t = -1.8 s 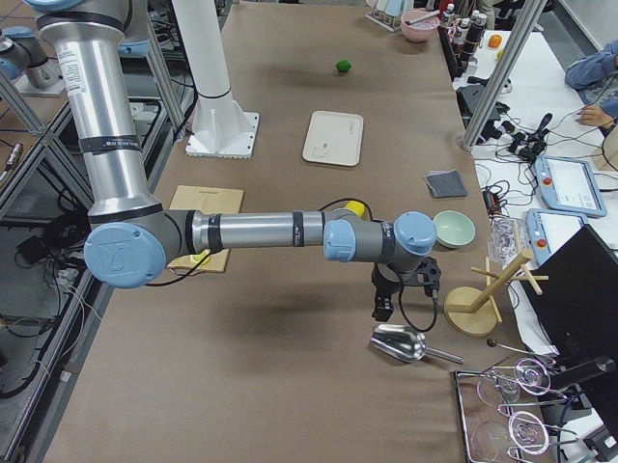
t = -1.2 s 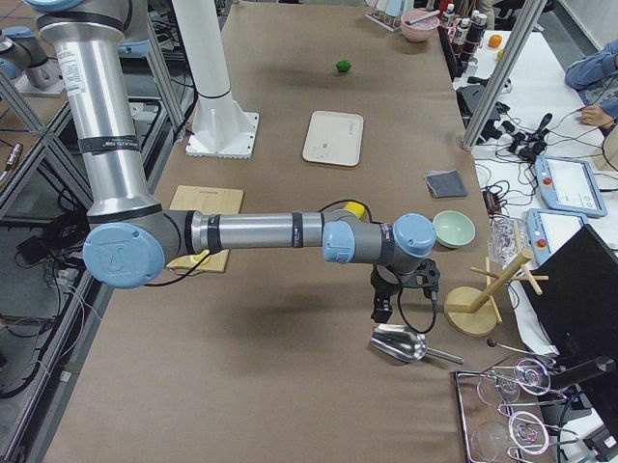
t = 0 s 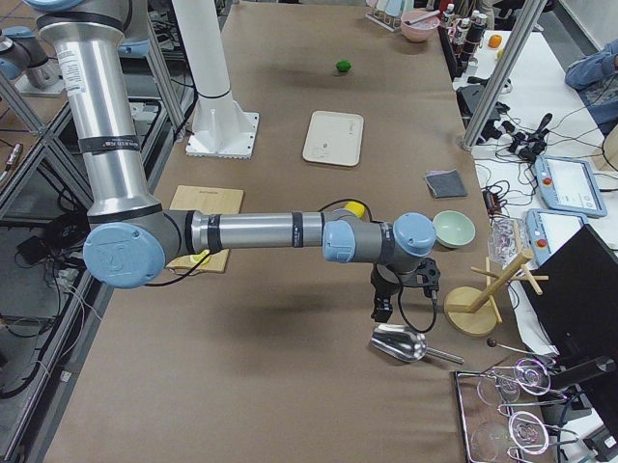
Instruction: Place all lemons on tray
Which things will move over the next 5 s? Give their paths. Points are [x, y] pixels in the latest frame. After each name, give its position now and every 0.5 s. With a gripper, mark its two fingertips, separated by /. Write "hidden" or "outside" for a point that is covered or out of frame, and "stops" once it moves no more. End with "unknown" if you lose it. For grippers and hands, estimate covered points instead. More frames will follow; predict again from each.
left gripper: outside outside outside outside [351, 39]/[351, 35] [346, 56]/[346, 52] [342, 69]/[343, 64] [343, 69]/[344, 65] [342, 69]/[343, 65] [346, 73]/[347, 69] [351, 78]/[352, 73]
right gripper: [380, 322]/[380, 315] [380, 322]/[380, 315] [380, 318]/[380, 311] [381, 314]/[381, 307] [381, 311]/[381, 304] [380, 279]/[379, 272] [380, 248]/[378, 242] [383, 226]/[380, 221] [385, 214]/[381, 210] [378, 215]/[374, 210] [372, 215]/[367, 209]

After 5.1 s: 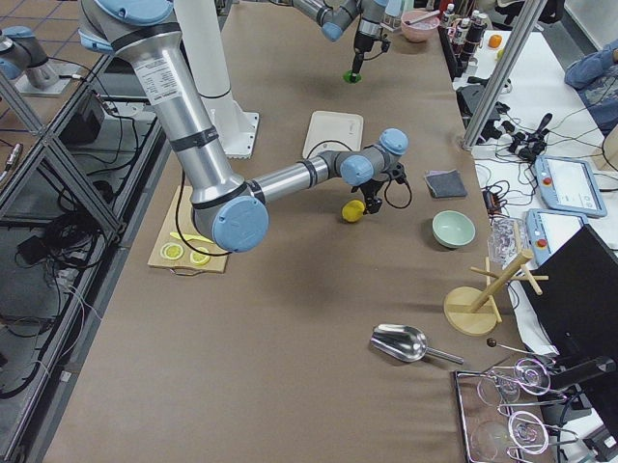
yellow lemon: [353, 210] [353, 210] [353, 210] [354, 210] [355, 205] [360, 182] [360, 163] [352, 151] [342, 146] [336, 145] [333, 147]
green lime: [351, 76] [346, 92] [340, 107] [337, 117] [337, 122] [337, 122] [337, 122] [337, 122] hidden hidden hidden
left gripper: [352, 79]/[353, 74] [346, 95]/[347, 89] [340, 110]/[341, 104] [337, 120]/[338, 114] [340, 117]/[340, 112] [356, 88]/[356, 83] [367, 58]/[367, 54] [366, 34]/[366, 30] outside outside outside
right gripper: [370, 215]/[365, 209] [366, 217]/[360, 210] [362, 220]/[355, 210] [360, 221]/[354, 210] [361, 216]/[355, 205] [366, 192]/[359, 183] [367, 172]/[359, 163] [359, 160]/[351, 151] [349, 154]/[340, 146] [345, 151]/[335, 143] [343, 151]/[332, 142]

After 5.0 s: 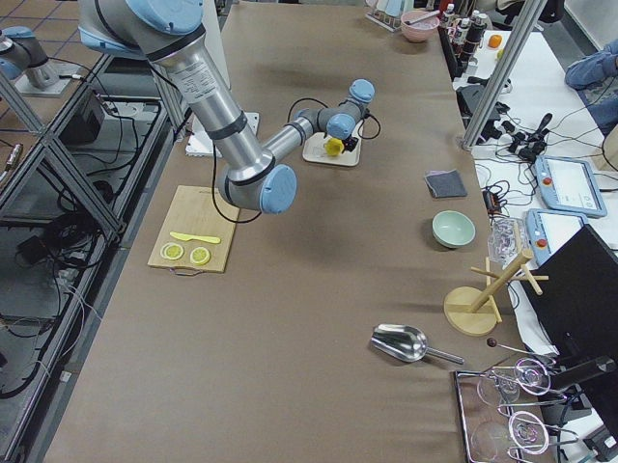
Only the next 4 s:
right gripper: [343, 151]/[332, 142] [363, 154]/[356, 148] [379, 174]/[372, 168] [389, 198]/[384, 193] [387, 236]/[383, 231] [382, 273]/[380, 267] [369, 304]/[369, 297] [363, 316]/[363, 309] [359, 323]/[360, 316]

